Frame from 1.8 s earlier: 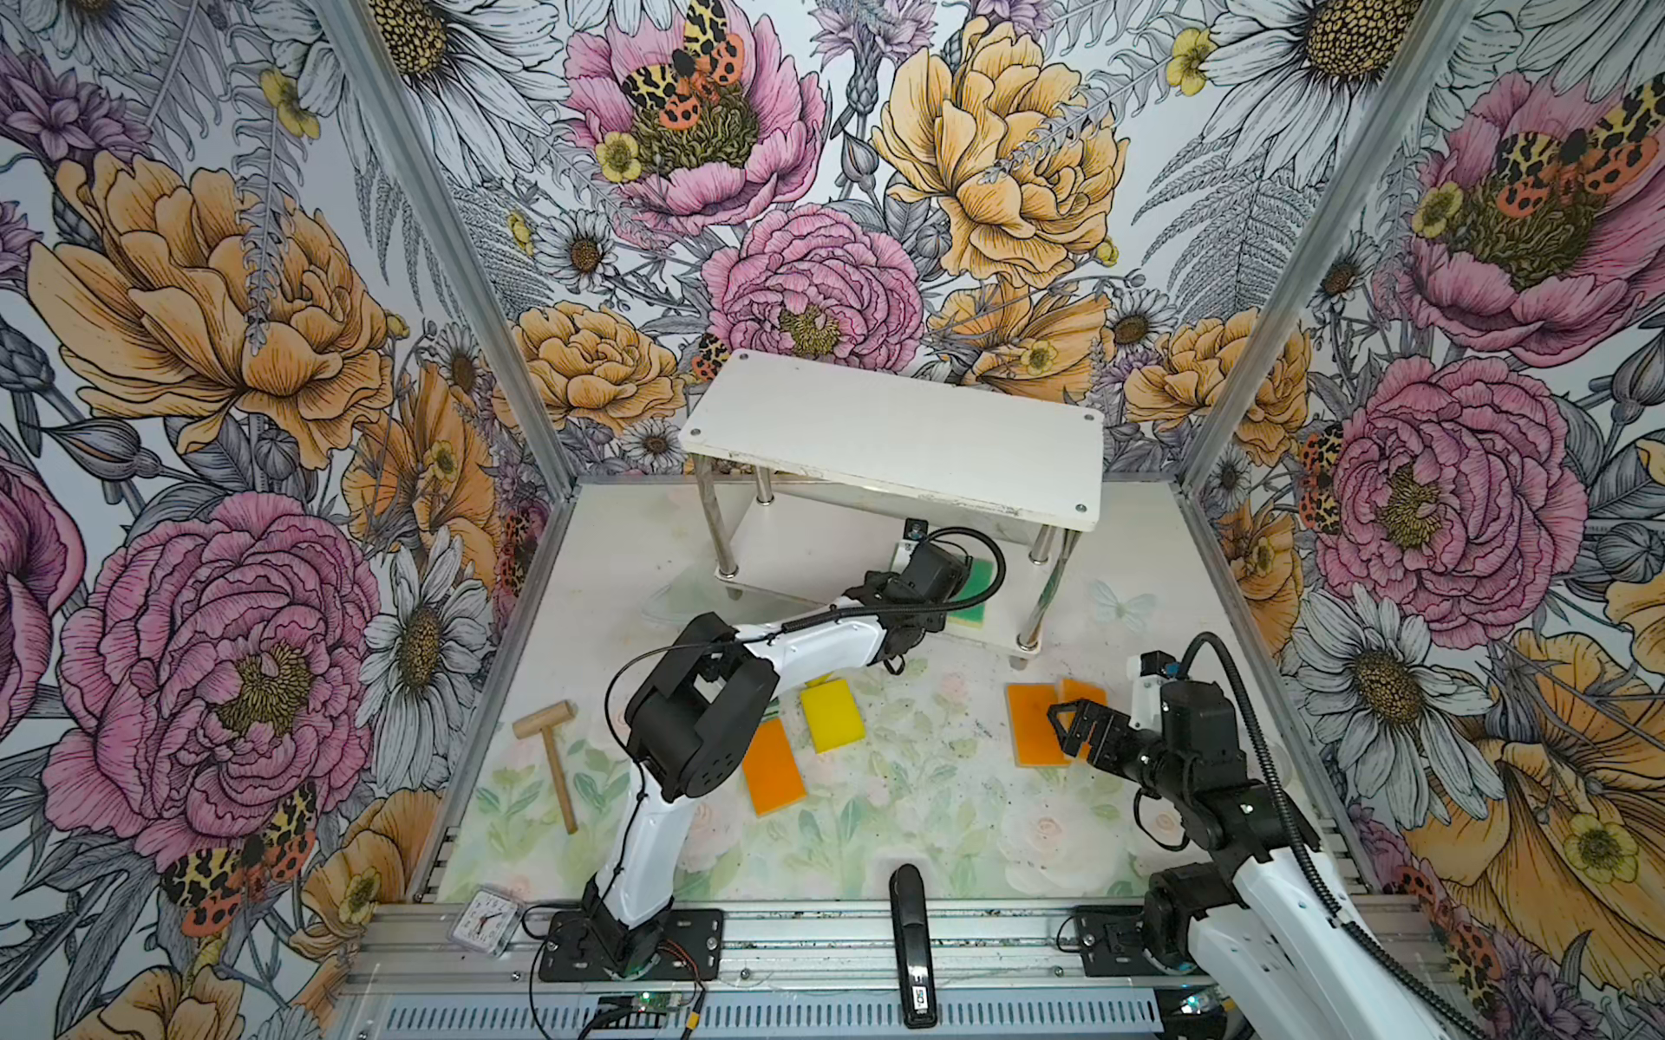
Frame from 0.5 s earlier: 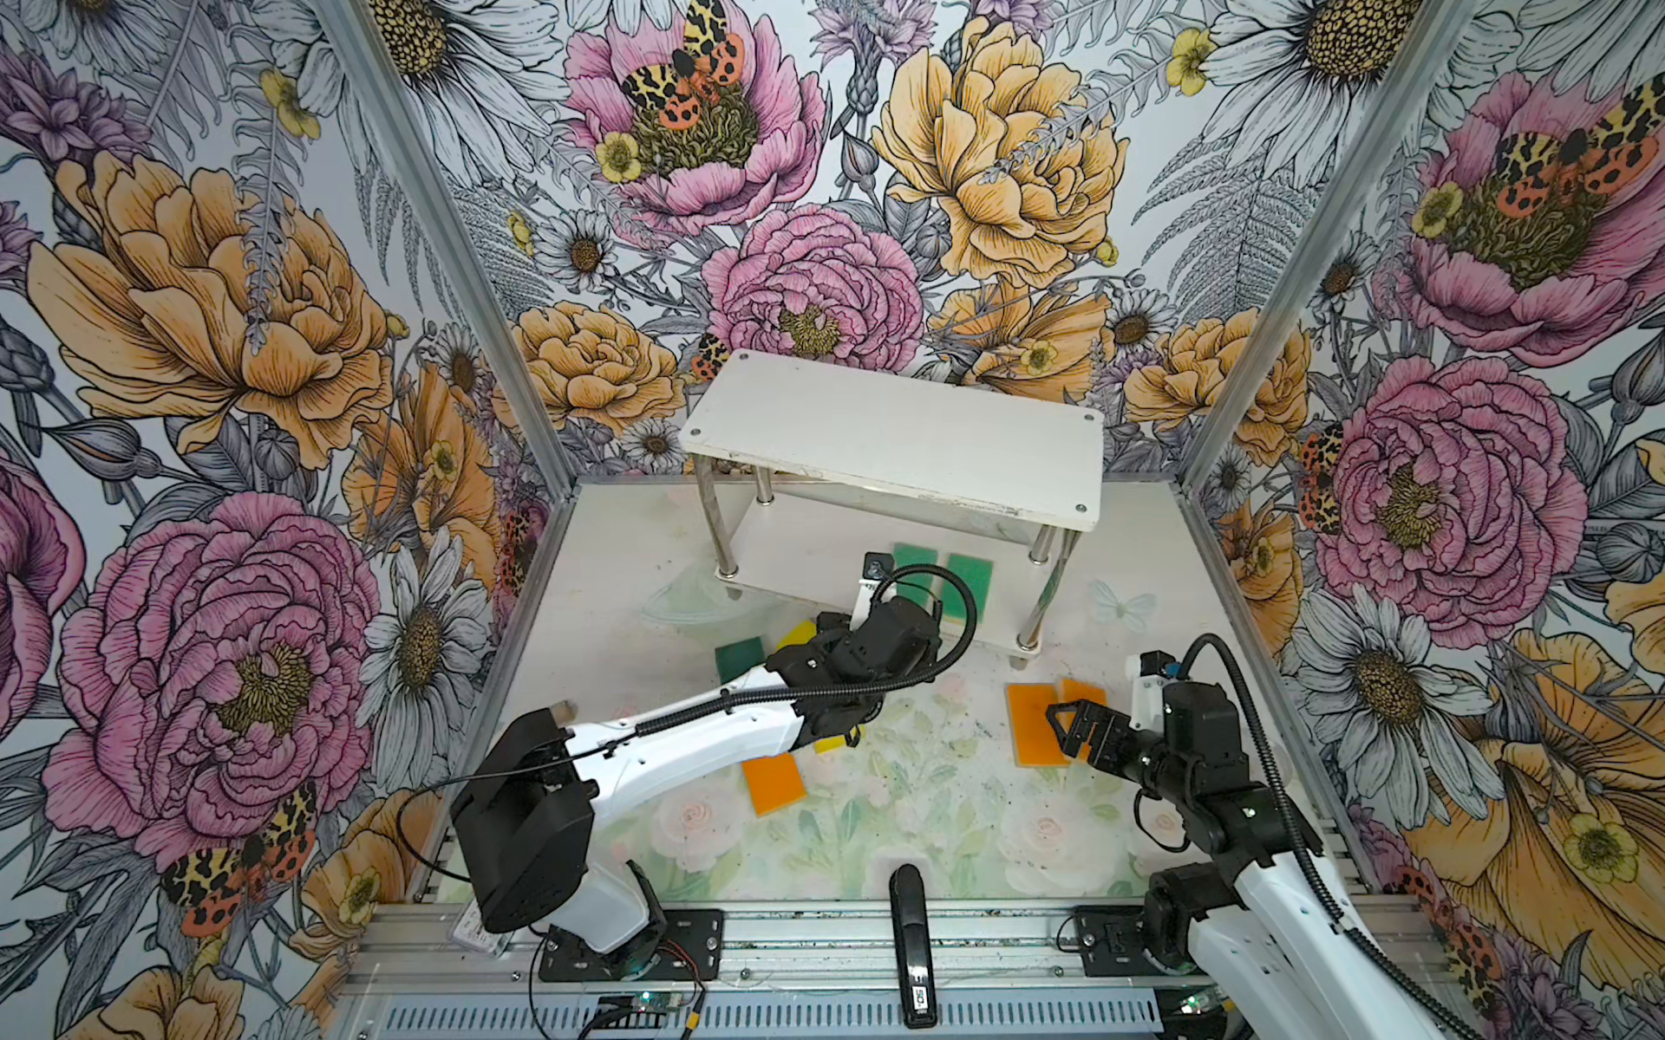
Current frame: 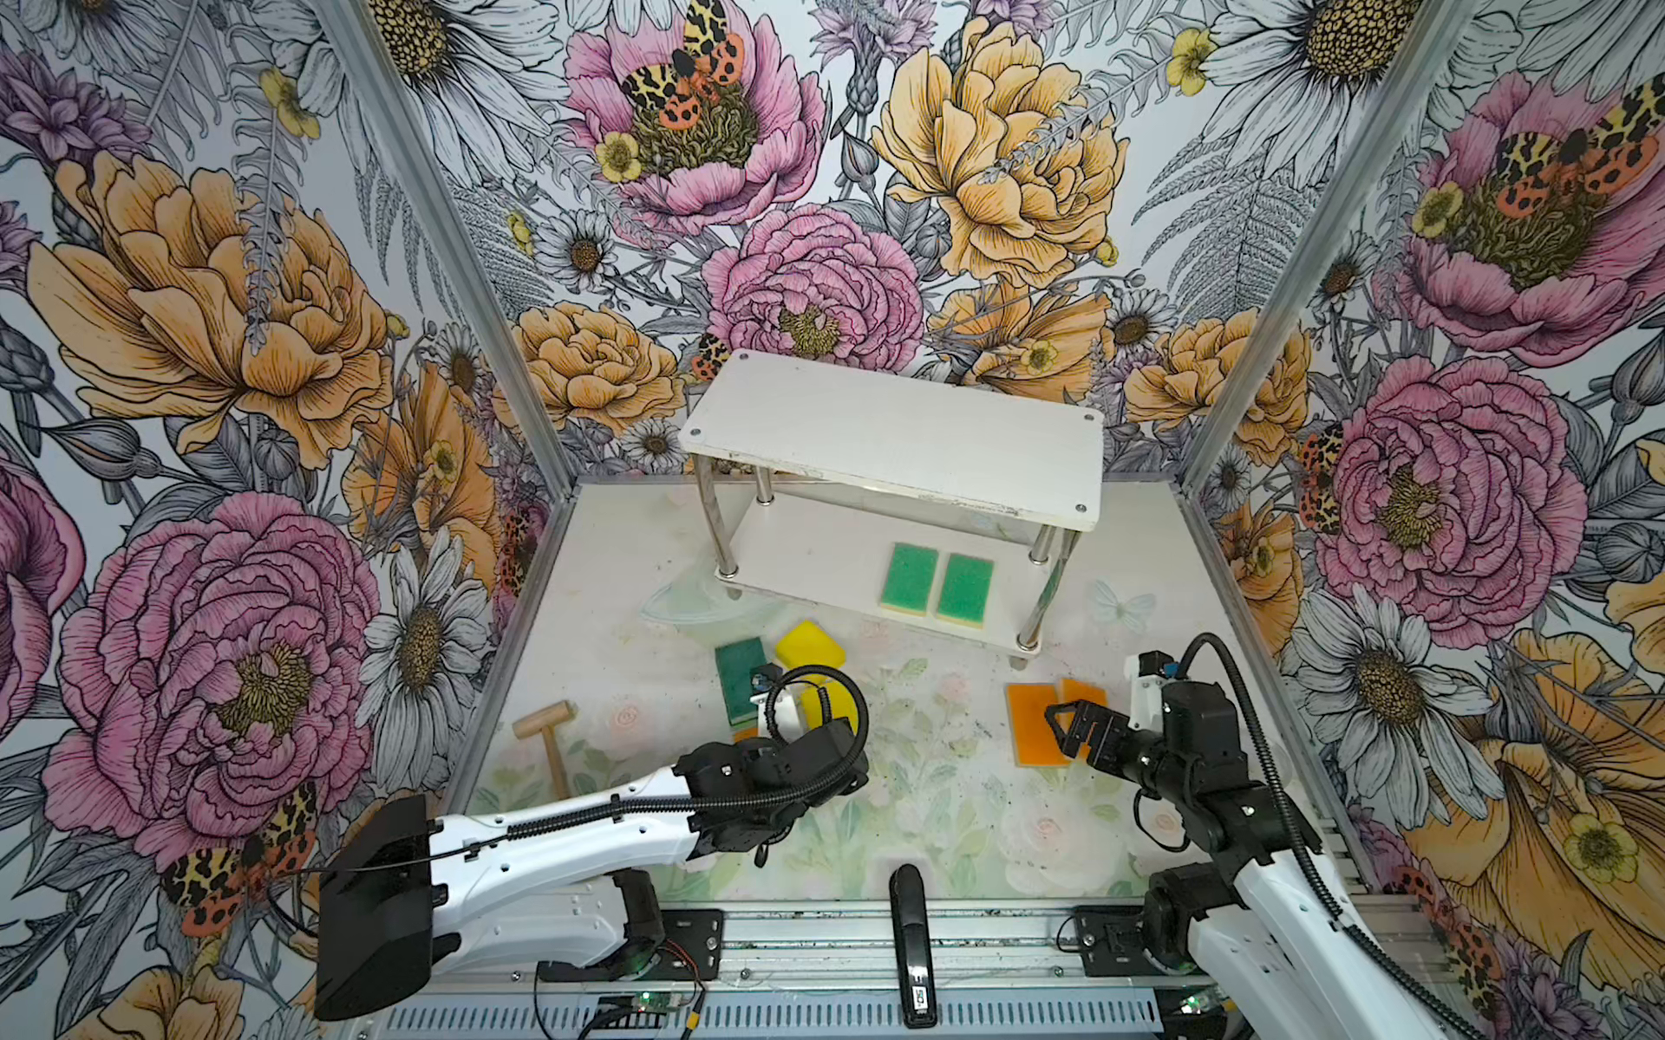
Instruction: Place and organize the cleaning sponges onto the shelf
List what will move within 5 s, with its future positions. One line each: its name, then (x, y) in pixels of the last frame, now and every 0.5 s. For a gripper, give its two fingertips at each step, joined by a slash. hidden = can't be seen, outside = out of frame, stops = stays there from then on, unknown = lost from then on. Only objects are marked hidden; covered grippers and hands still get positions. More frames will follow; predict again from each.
orange sponge: hidden hidden (767, 759) (769, 759) (770, 759) (770, 759) (772, 755) (784, 721) (803, 671) (822, 621) (825, 627)
robot's left gripper: (776, 747)/(846, 729) (744, 797)/(809, 761) (733, 803)/(797, 764) (737, 795)/(802, 760) (741, 792)/(805, 759) (747, 794)/(801, 767) (755, 790)/(796, 770) (785, 773)/(829, 759) (782, 728)/(832, 717) (787, 649)/(839, 647) (791, 602)/(844, 609)

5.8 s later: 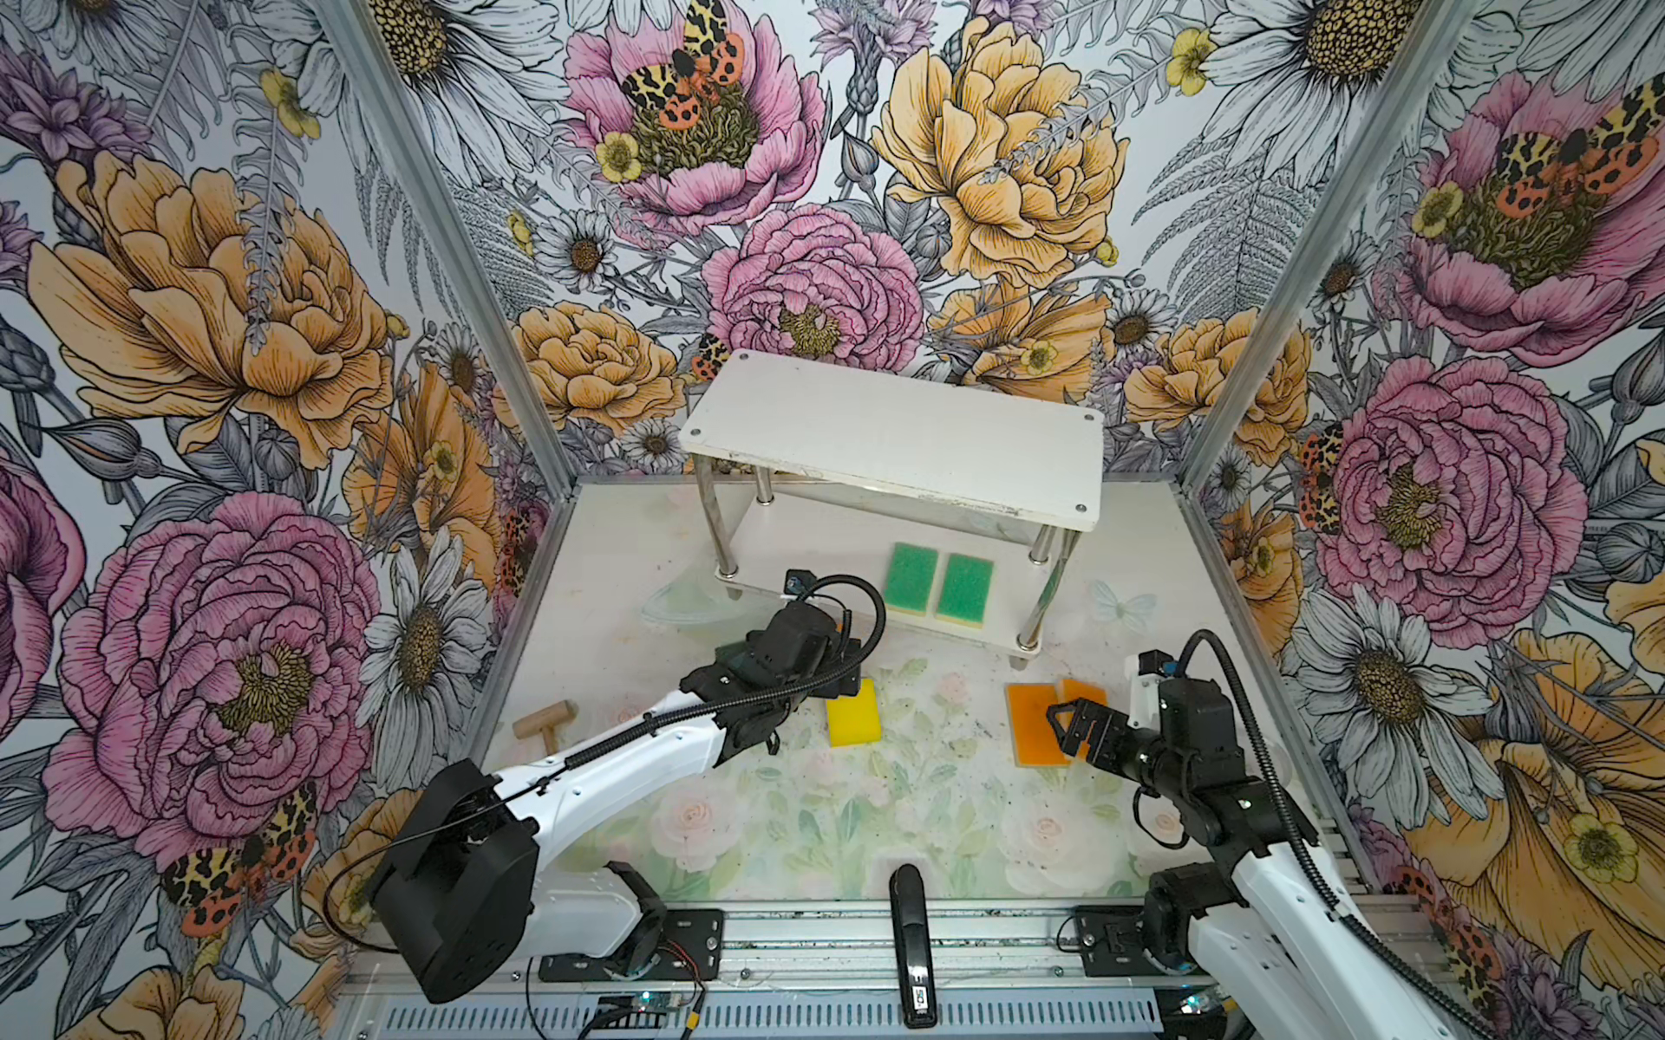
orange sponge: (830, 637) hidden hidden hidden hidden hidden hidden (846, 622) (848, 575) (858, 564) (869, 569)
robot's left gripper: (789, 642)/(856, 649) (801, 678)/(866, 683) (796, 673)/(861, 676) (799, 679)/(860, 682) (802, 675)/(858, 677) (808, 674)/(849, 675) (806, 671)/(845, 672) (806, 644)/(849, 647) (808, 588)/(851, 595) (823, 577)/(862, 588) (837, 580)/(874, 591)

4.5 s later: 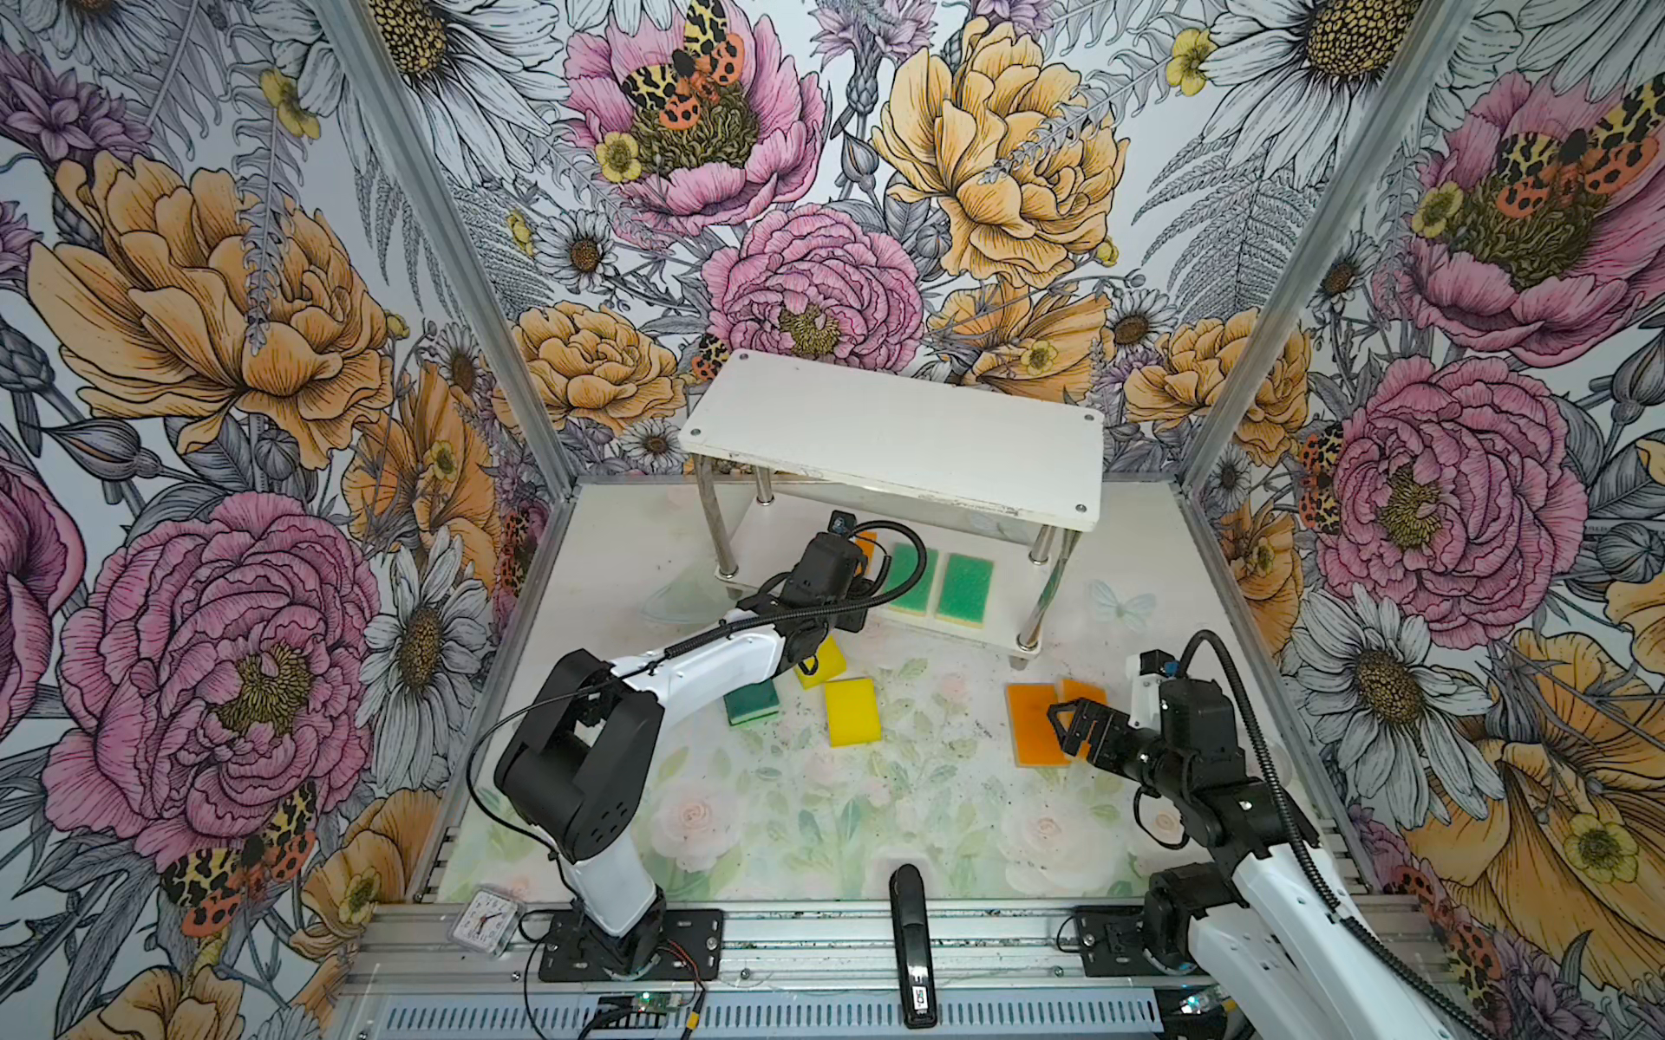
robot's left gripper: (823, 577)/(862, 588) (837, 580)/(874, 591) (839, 571)/(875, 582) (839, 574)/(875, 585) (838, 574)/(877, 586) (835, 573)/(878, 585) (826, 569)/(871, 580) (834, 592)/(883, 604) (849, 647)/(903, 659) stops

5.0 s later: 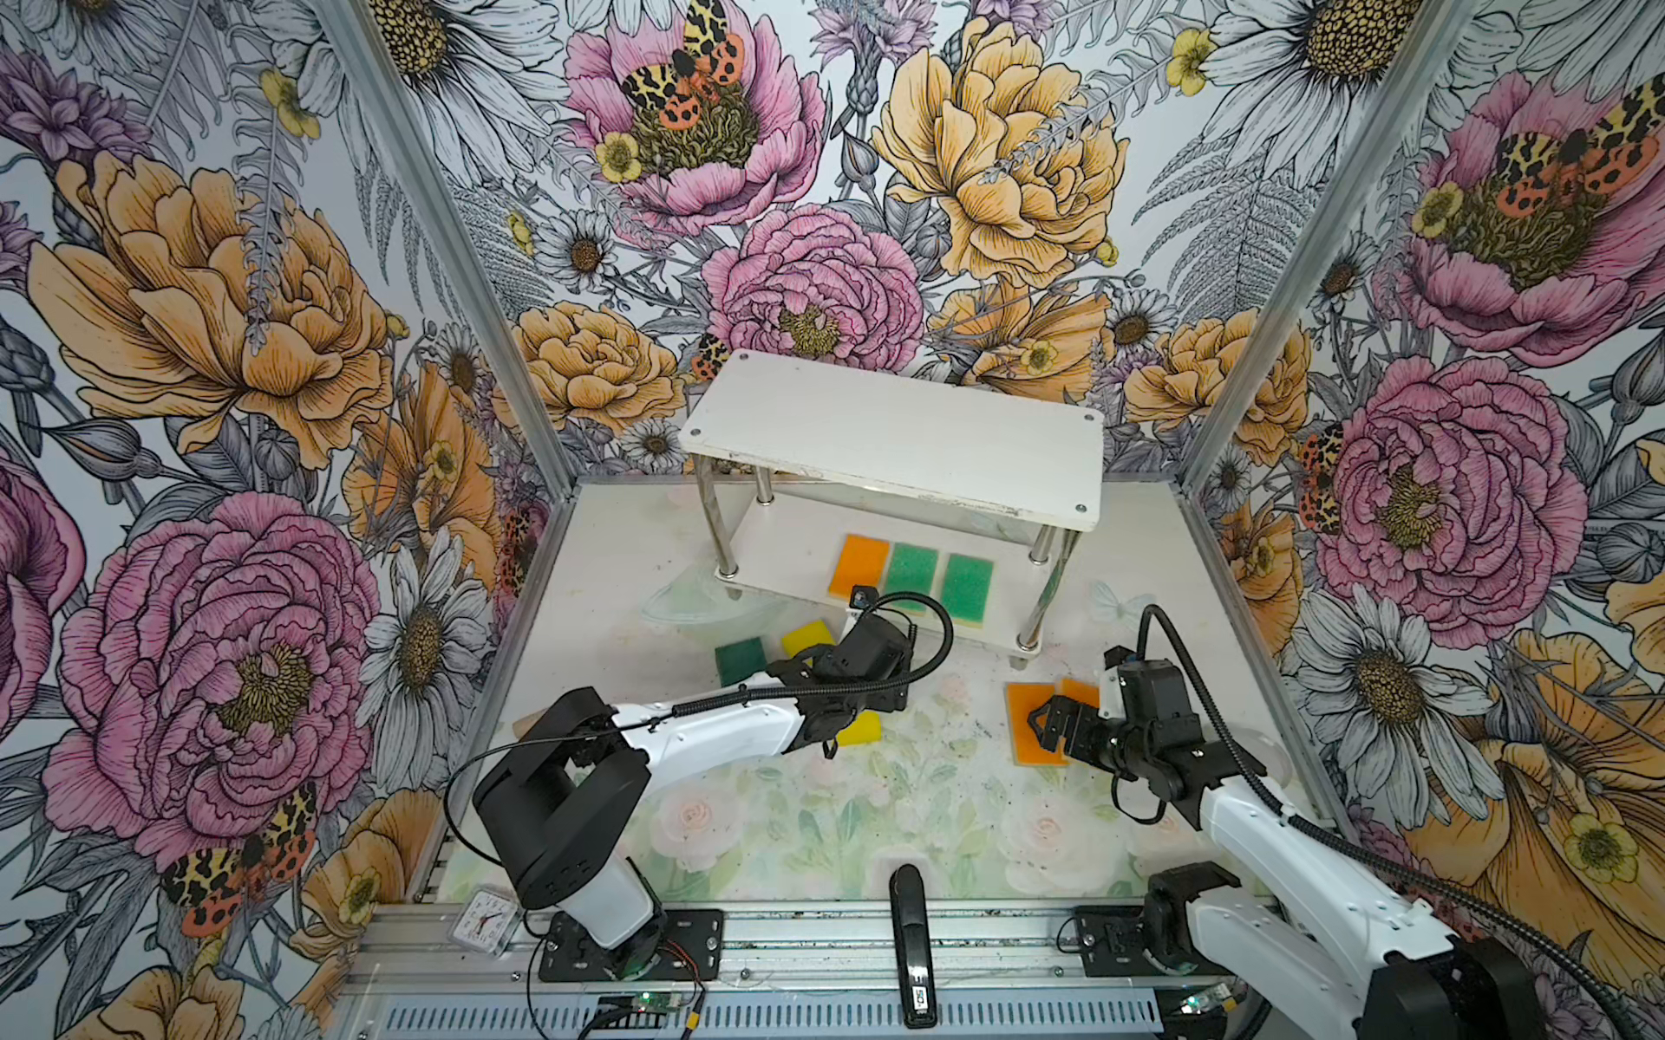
orange sponge: (1035, 723) (1004, 718) (973, 716) (953, 718) stops
orange sponge: (1080, 720) (1048, 716) (1017, 712) (994, 710) stops
robot's left gripper: (847, 660)/(901, 668) (841, 661)/(895, 669) (835, 669)/(890, 677) (853, 692)/(918, 706) (861, 703)/(928, 711) (861, 702)/(928, 708) (861, 703)/(929, 708) (862, 703)/(929, 707) (884, 716)/(950, 723) (895, 732)/(962, 740) (880, 732)/(946, 740)
robot's right gripper: (1029, 718)/(1084, 739) (1010, 720)/(1064, 736) (961, 722)/(1014, 730) (947, 722)/(998, 727) (952, 725)/(1005, 728) (955, 733)/(1010, 738) (977, 733)/(1034, 741) (986, 737)/(1046, 747) stops

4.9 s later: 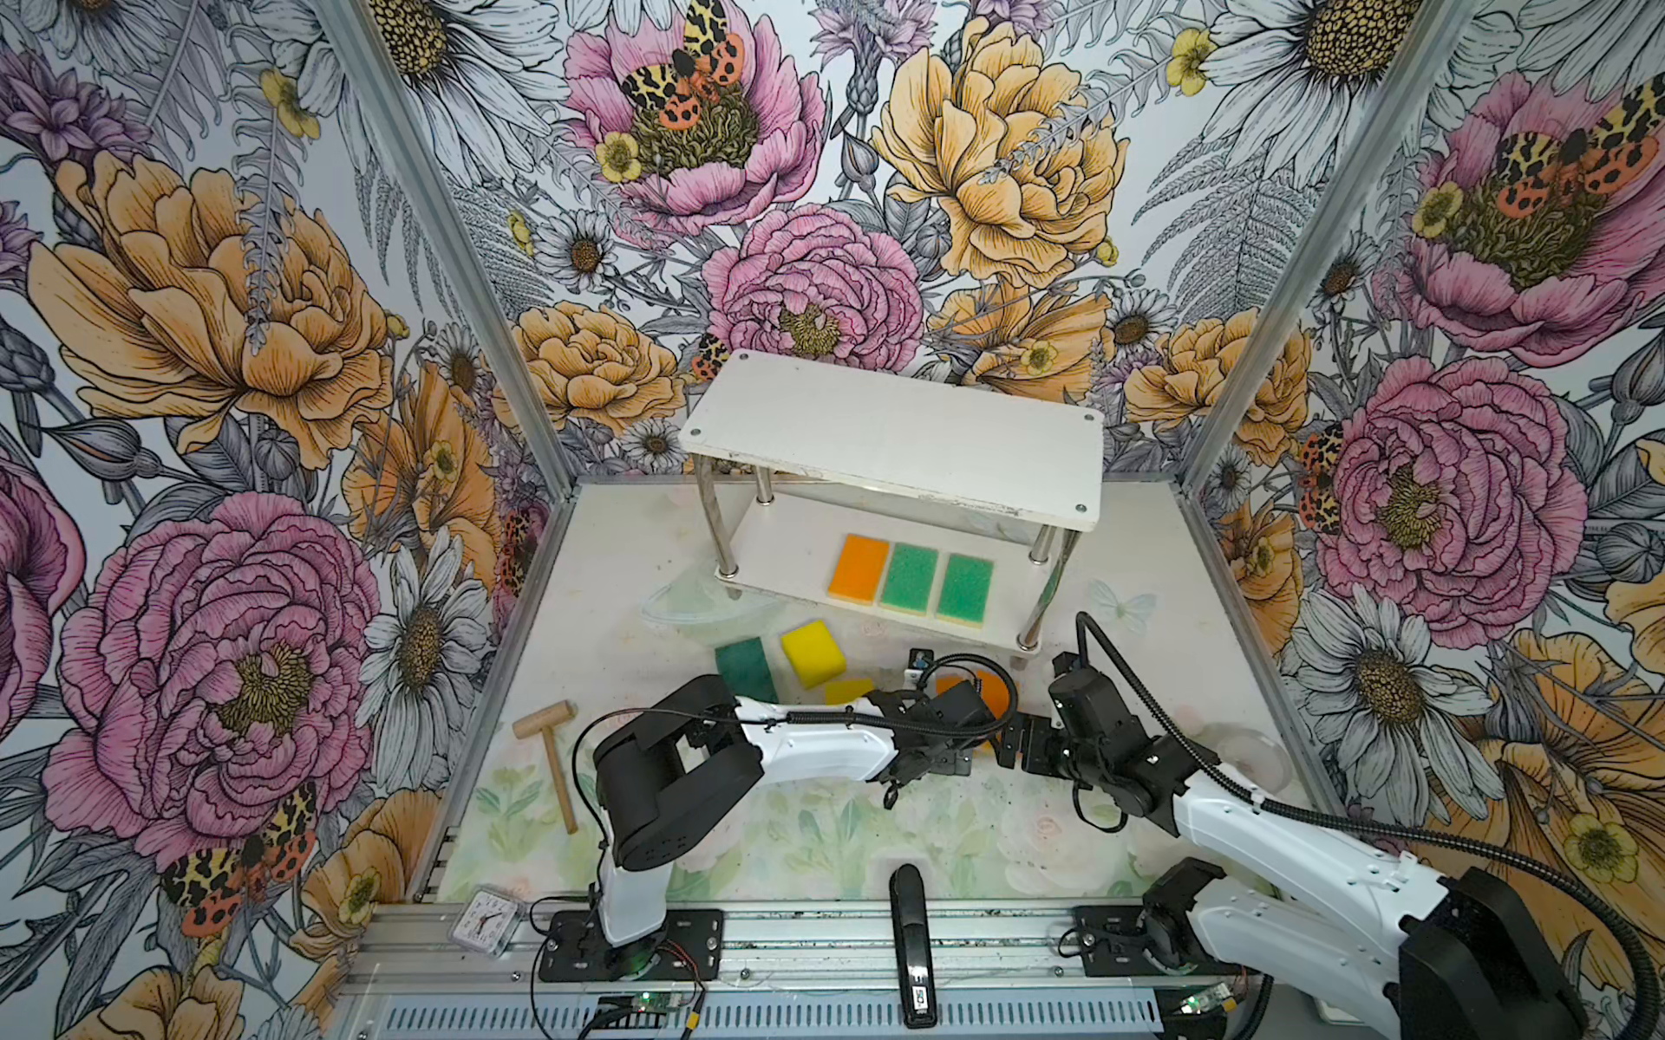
orange sponge: (963, 715) (922, 709) (912, 709) (906, 708) (903, 707) (903, 707) (901, 707) (890, 709) stops
orange sponge: (994, 712) (965, 725) (959, 728) (956, 728) (957, 728) (961, 728) (959, 728) (947, 732) stops
yellow sponge: (848, 712) (832, 712) (827, 712) (825, 712) (825, 712) (825, 712) (825, 712) (817, 714) stops
robot's left gripper: (886, 734)/(952, 742) (836, 731)/(903, 739) (845, 725)/(913, 735) (837, 727)/(905, 732) (837, 729)/(905, 731) (835, 734)/(902, 737) (834, 734)/(901, 736) (824, 738)/(891, 739) stops
robot's right gripper: (992, 733)/(1053, 744) (992, 732)/(1053, 744) (992, 732)/(1053, 744) (976, 726)/(1037, 737) (957, 734)/(1020, 739) (973, 737)/(1036, 743) (987, 740)/(1052, 746) (975, 718)/(1036, 730) (914, 711)/(976, 723) (920, 722)/(981, 733) (944, 730)/(1006, 736)

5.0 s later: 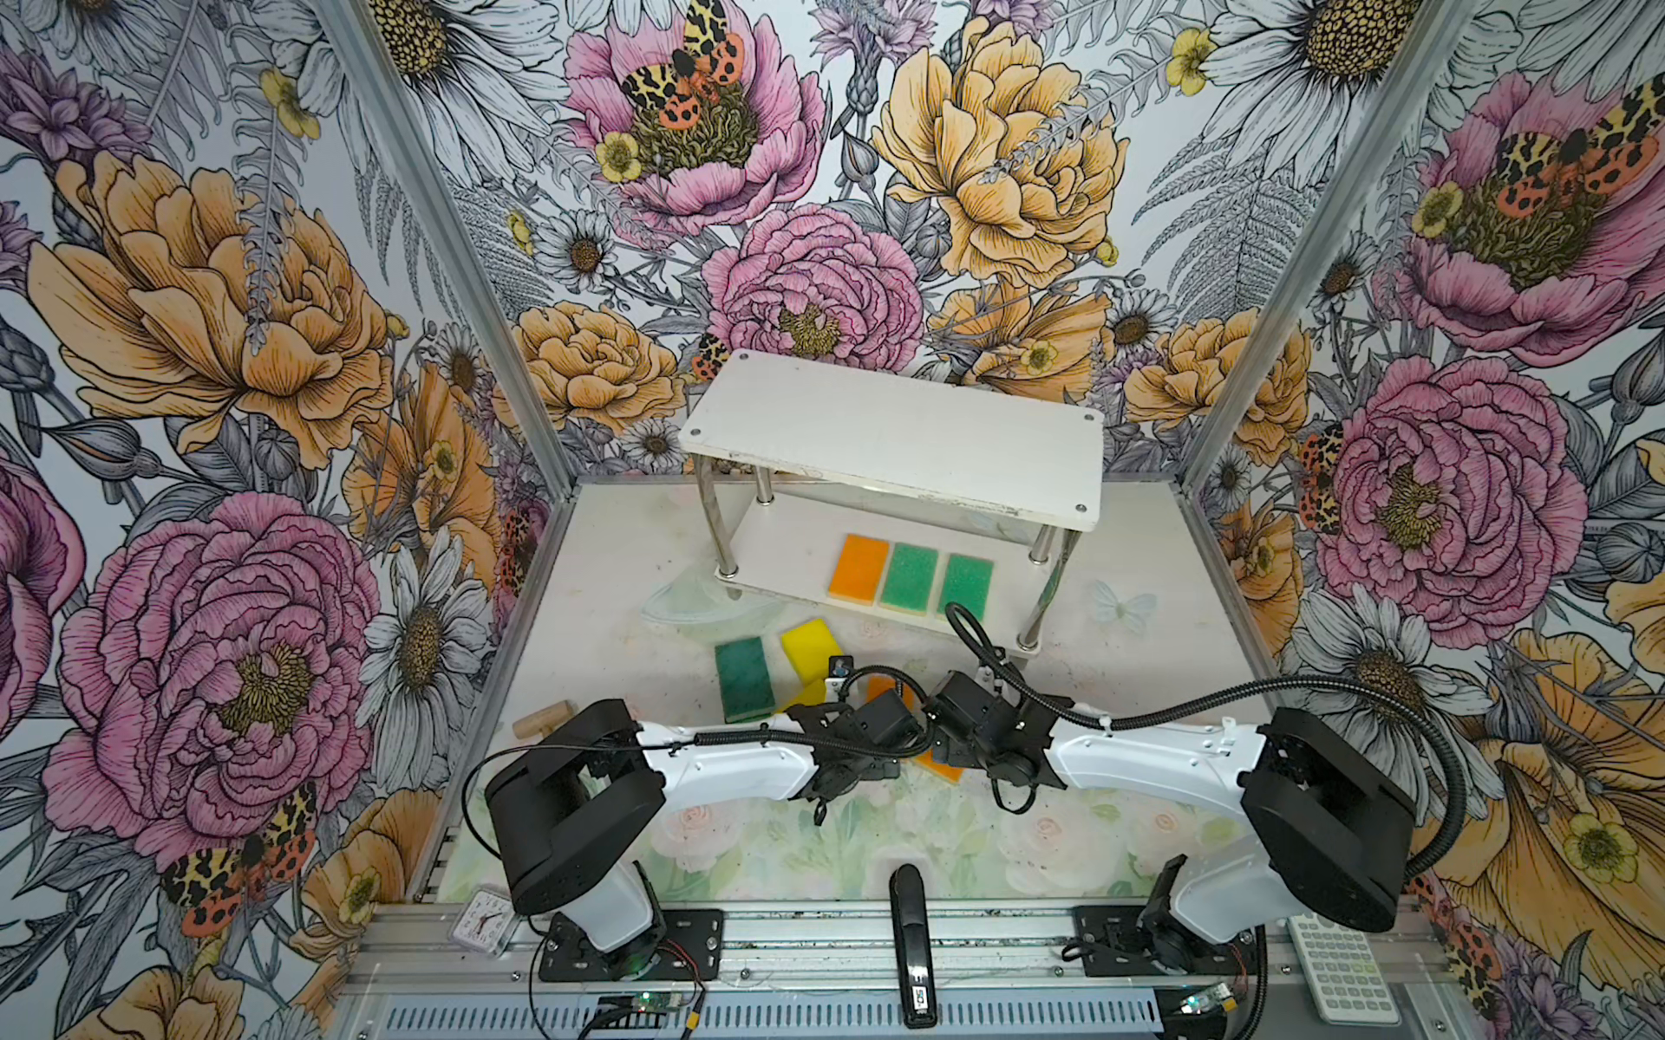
orange sponge: (882, 707) (900, 712) (916, 715) (916, 715) (916, 715) (912, 704) (877, 661) (843, 619) (807, 592) (809, 565) (805, 555)
robot's left gripper: (813, 743)/(881, 742) (835, 740)/(903, 743) (851, 744)/(917, 747) (859, 743)/(911, 745) (863, 740)/(908, 741) (871, 737)/(901, 738) (878, 714)/(911, 719) (810, 649)/(848, 650) (772, 606)/(811, 609) (776, 586)/(812, 592) (779, 573)/(814, 578)
robot's right gripper: (946, 730)/(1008, 736) (962, 724)/(1026, 729) (986, 719)/(1049, 727) stops

